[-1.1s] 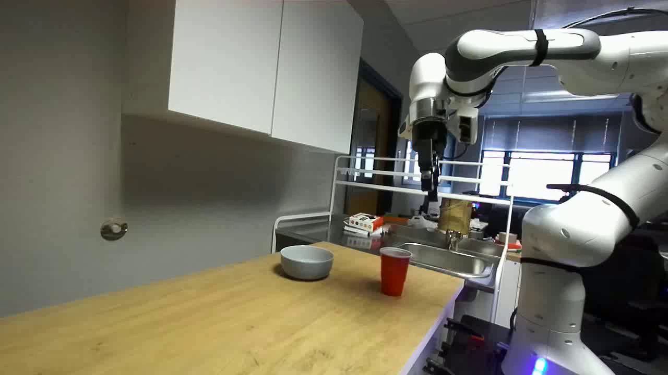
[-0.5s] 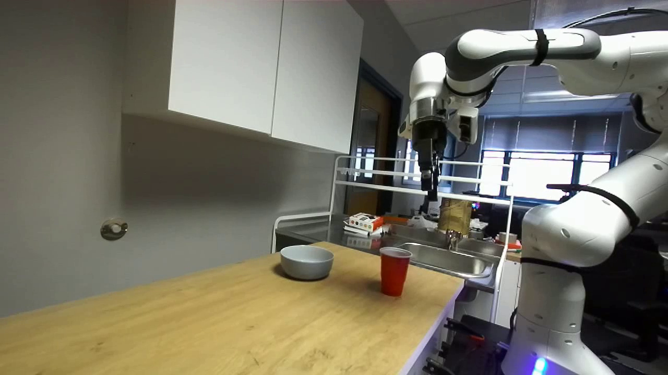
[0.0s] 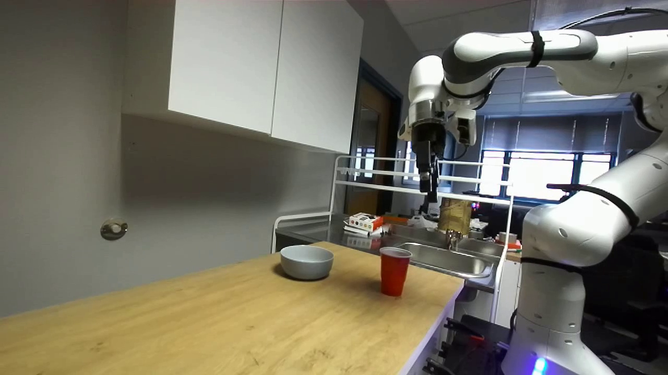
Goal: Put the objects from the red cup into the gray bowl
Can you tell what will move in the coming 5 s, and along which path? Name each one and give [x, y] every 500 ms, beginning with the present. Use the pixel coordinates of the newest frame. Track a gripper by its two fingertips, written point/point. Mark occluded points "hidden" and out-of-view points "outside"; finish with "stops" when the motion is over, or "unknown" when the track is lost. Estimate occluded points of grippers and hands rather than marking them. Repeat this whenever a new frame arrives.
red plastic cup: [395, 271] [395, 271] [395, 271] [395, 271] [395, 271] [395, 271] [395, 271] [394, 271] [393, 270] [387, 264] [380, 249]
gripper: [432, 202]/[426, 193] [426, 217]/[413, 207] [424, 239]/[402, 230] [435, 253]/[407, 245] [431, 251]/[402, 242] [435, 253]/[405, 248] [433, 256]/[404, 253] [421, 255]/[396, 253] [410, 258]/[403, 257] [403, 253]/[402, 253] [393, 235]/[391, 234]

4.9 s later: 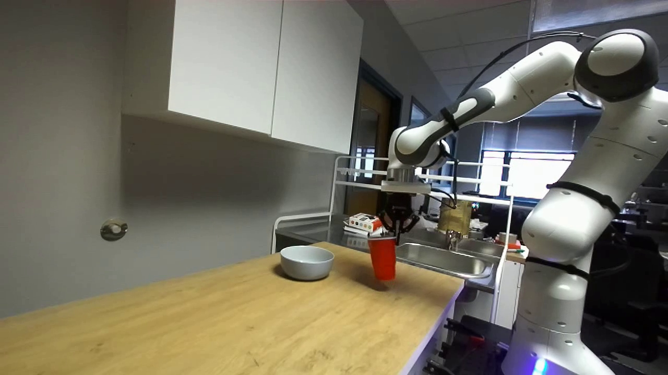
red plastic cup: [383, 257] [370, 225] [358, 214] [342, 209] [331, 210] [330, 214] [323, 220] hidden hidden hidden hidden
gripper: [397, 243]/[395, 243] [384, 210]/[382, 210] [370, 198]/[368, 198] [349, 193]/[348, 194] [338, 196]/[336, 197] [335, 201]/[334, 202] [326, 207]/[325, 208] [320, 202]/[319, 203] [328, 195]/[327, 196] [327, 189]/[326, 189] [325, 184]/[324, 185]

